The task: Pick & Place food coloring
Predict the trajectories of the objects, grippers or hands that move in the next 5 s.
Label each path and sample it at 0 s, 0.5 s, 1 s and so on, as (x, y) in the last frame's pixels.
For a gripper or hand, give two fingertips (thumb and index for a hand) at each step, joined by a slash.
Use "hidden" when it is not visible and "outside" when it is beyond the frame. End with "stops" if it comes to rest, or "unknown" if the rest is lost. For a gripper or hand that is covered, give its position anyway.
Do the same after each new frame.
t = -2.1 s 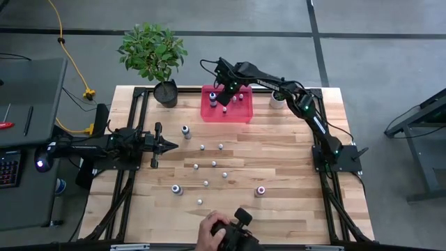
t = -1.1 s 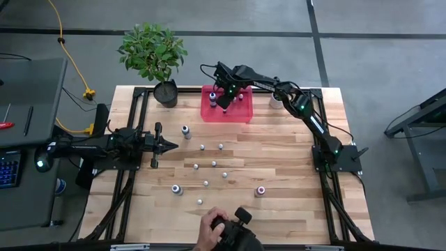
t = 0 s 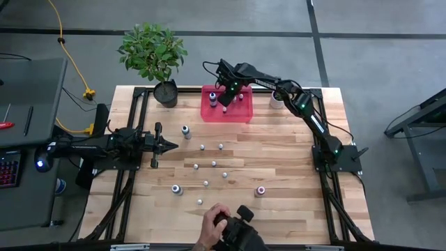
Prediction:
right gripper: (229, 96)/(227, 100) (231, 94)/(226, 101) (229, 91)/(224, 98) (233, 85)/(229, 93) (233, 101)/(233, 111) (244, 114)/(244, 124) (251, 125)/(251, 135) (246, 132)/(245, 141) (238, 138)/(238, 146) (224, 142)/(226, 151) (221, 142)/(222, 150)

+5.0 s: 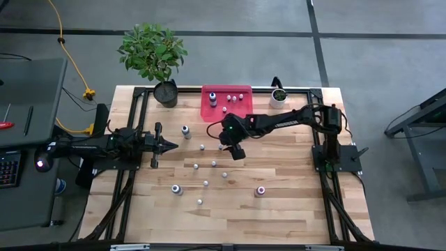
right gripper: (221, 142)/(222, 150) (220, 144)/(222, 151) (219, 143)/(220, 151) (219, 146)/(219, 149) (219, 139)/(220, 142) (222, 126)/(222, 128) (232, 108)/(230, 111) (239, 99)/(236, 102) (241, 97)/(239, 99) stops
human hand: outside outside outside outside outside outside outside (256, 249)/(259, 245) (256, 247)/(258, 243) (257, 245)/(257, 239) (258, 243)/(256, 236)

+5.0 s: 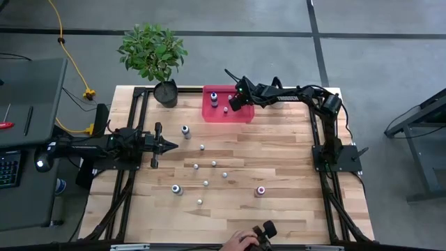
right gripper: (242, 96)/(240, 98) (242, 94)/(237, 99) (234, 94)/(229, 101) (223, 107)/(221, 115) (216, 129)/(216, 136) (212, 137)/(212, 144) (208, 139)/(207, 145) (204, 140)/(204, 148) (200, 141)/(199, 151) (199, 142)/(199, 151) (199, 145)/(199, 149)
human hand: (258, 243)/(256, 236) (255, 244)/(253, 237) (239, 248)/(240, 244) outside outside outside outside outside outside outside outside

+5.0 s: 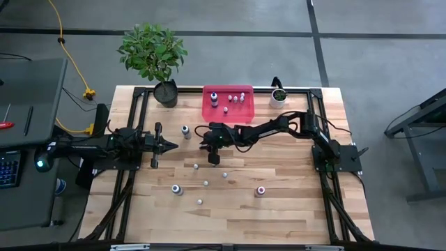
right gripper: (199, 145)/(199, 149) (198, 141)/(198, 144) (201, 132)/(201, 135) (208, 121)/(207, 124) (219, 110)/(217, 112) (233, 104)/(230, 105) (237, 104)/(235, 105) (238, 105)/(235, 106) stops

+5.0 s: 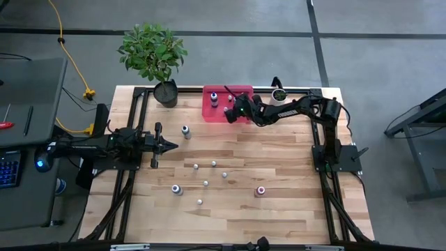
right gripper: (240, 105)/(233, 109) (240, 102)/(233, 107) (240, 97)/(234, 104) (234, 101)/(230, 110) (228, 117)/(227, 126) (222, 140)/(224, 149) (225, 175)/(231, 182) (207, 192)/(212, 199) (201, 199)/(206, 206) stops

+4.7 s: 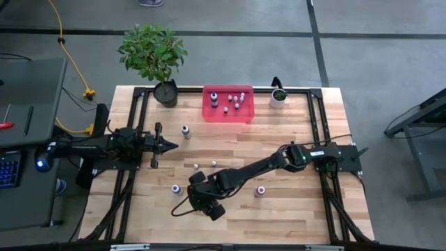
right gripper: (199, 200)/(204, 207) (199, 200)/(204, 207) (199, 199)/(203, 206) (197, 199)/(202, 206) (197, 199)/(202, 206) (198, 200)/(202, 205) (199, 201)/(201, 204) (198, 200)/(200, 202) (197, 193)/(198, 196) (202, 175)/(202, 178) (221, 153)/(221, 156)

